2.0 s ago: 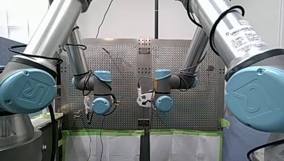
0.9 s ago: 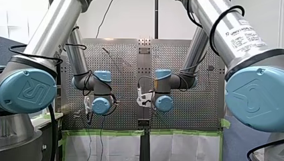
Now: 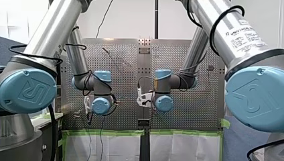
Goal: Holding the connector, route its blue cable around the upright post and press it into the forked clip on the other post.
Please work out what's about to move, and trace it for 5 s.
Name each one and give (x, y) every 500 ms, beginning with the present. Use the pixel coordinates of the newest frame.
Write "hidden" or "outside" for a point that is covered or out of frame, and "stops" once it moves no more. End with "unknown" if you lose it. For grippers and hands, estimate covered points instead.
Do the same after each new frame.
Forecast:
robot's left gripper: (112, 98) (112, 98) (112, 98) (112, 98) (112, 98) (112, 98) (112, 98) (111, 98) (110, 102) (110, 103) (106, 101)
robot's right gripper: (152, 95) (152, 95) (152, 95) (152, 95) (152, 95) (152, 95) (152, 95) (152, 101) (152, 101) (152, 101) (149, 96)

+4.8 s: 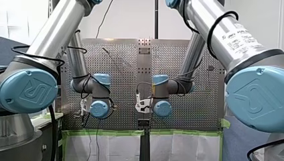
blue cable with connector: (99, 126) (97, 119) (96, 111) (96, 104) (95, 97) (93, 93) (91, 91) (87, 90) (86, 90) (89, 92) (91, 93)
robot's left gripper: (108, 102) (105, 96) (103, 84) (102, 70) (99, 56) (95, 41) (93, 40) (89, 46) (90, 45) (90, 42) (91, 43)
robot's right gripper: (151, 101) (145, 85) (145, 71) (144, 54) (142, 44) (141, 37) (138, 39) (137, 36) (136, 38) (137, 42) (137, 46)

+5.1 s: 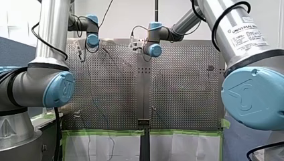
blue cable with connector: (92, 93) (92, 97) (94, 99) (99, 103) (102, 104) (107, 108) (112, 111) (113, 112) (113, 111) (113, 109) (114, 106)
robot's left gripper: (91, 44) (93, 52) (94, 57) (98, 61) (99, 62) (99, 62) (99, 64) stops
robot's right gripper: (137, 46) (136, 50) (136, 55) (137, 61) (139, 71) (140, 85) (141, 96) (143, 100) (146, 112) (153, 126) (164, 137)

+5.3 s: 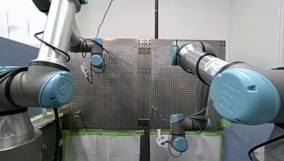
blue cable with connector: (114, 104) (114, 102) (114, 101) (114, 100) (114, 98) (113, 97) (112, 97) (112, 96) stops
robot's left gripper: (99, 65) (100, 65) (99, 65) (99, 65) (99, 66) (99, 66) (98, 67) (96, 69) (91, 67) (89, 56) (92, 39)
robot's right gripper: (171, 137) (174, 143) (175, 139) (175, 130) (176, 121) (174, 111) stops

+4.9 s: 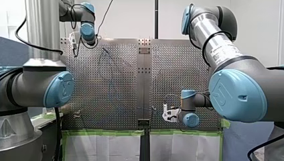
robot's left gripper: (91, 42) (94, 32) (102, 44) (100, 49) (97, 50) (97, 50) (97, 50) (101, 52) (109, 59) (117, 61) (112, 60)

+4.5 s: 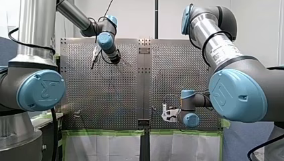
robot's left gripper: (117, 61) (112, 60) (109, 56) (107, 55) (108, 59) (107, 57) (108, 60) (111, 58) (110, 55) (111, 56) (114, 63)

